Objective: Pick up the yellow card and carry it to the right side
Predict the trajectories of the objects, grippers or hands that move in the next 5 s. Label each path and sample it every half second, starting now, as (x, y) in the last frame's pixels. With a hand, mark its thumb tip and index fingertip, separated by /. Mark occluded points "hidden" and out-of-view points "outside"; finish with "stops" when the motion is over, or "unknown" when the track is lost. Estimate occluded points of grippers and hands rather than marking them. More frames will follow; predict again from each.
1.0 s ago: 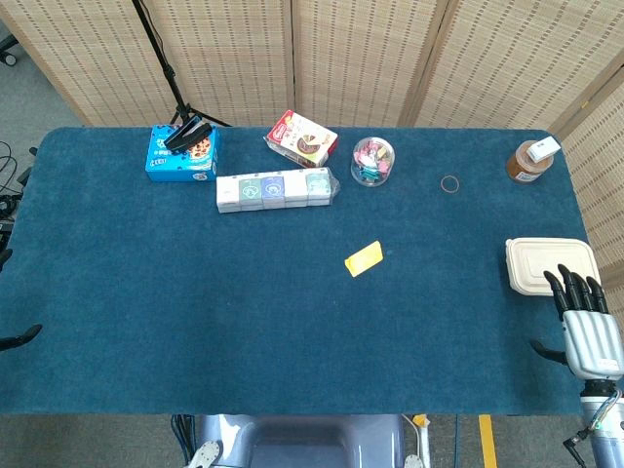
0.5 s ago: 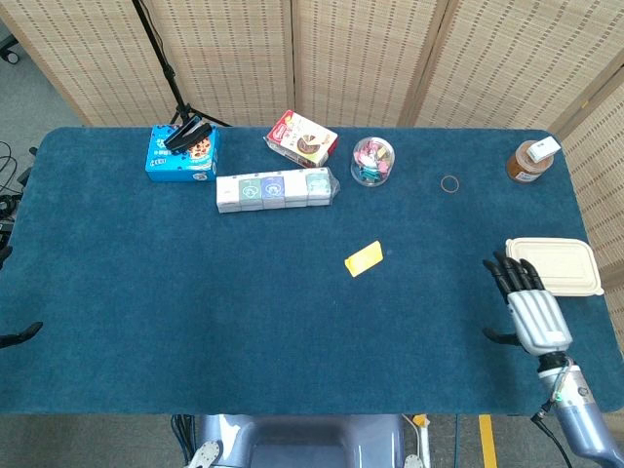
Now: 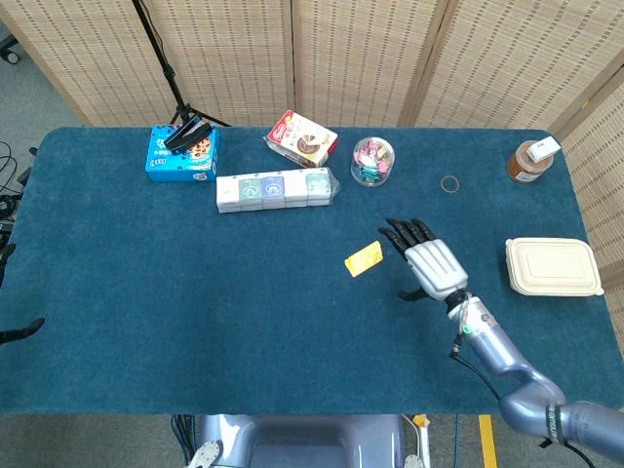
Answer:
right robot hand: (399, 294)/(379, 229) (365, 289)/(339, 229) (354, 288)/(328, 229) (347, 282)/(324, 224) (349, 282)/(326, 225) (351, 279)/(328, 223) (352, 270)/(330, 214) (352, 267)/(329, 214) (353, 275)/(330, 229) (354, 276)/(335, 239) (353, 276)/(336, 242)

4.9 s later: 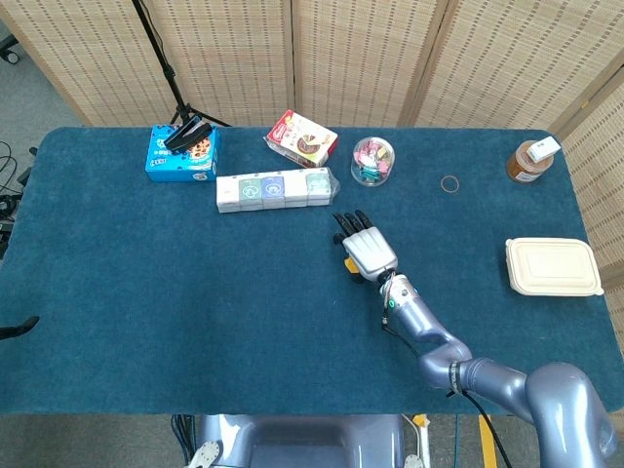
yellow card: (364, 258) (364, 258) (364, 258) (364, 258) (364, 258) (364, 258) (364, 258) (364, 258) (365, 255) (386, 237) (424, 210)
right robot hand: (353, 276)/(335, 242) (353, 276)/(336, 243) (352, 275)/(338, 246) (352, 273)/(342, 253) (352, 272)/(347, 260) (352, 270)/(349, 262) (353, 269)/(351, 263) (354, 268)/(352, 262) (355, 263)/(354, 257) (396, 238)/(394, 231) (435, 212)/(433, 204)

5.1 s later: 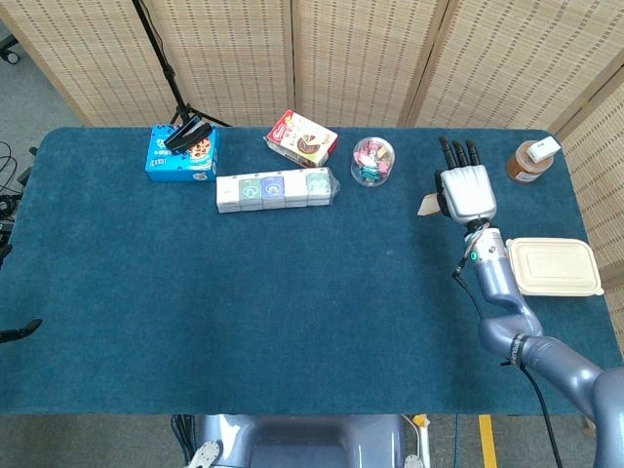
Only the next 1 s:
yellow card: (433, 204) (447, 239) (478, 308)
left robot hand: (42, 321)/(12, 246) (41, 329)/(12, 254) (34, 338)/(4, 263)
right robot hand: (443, 207)/(440, 199) (453, 234)/(449, 175) (491, 298)/(497, 228)

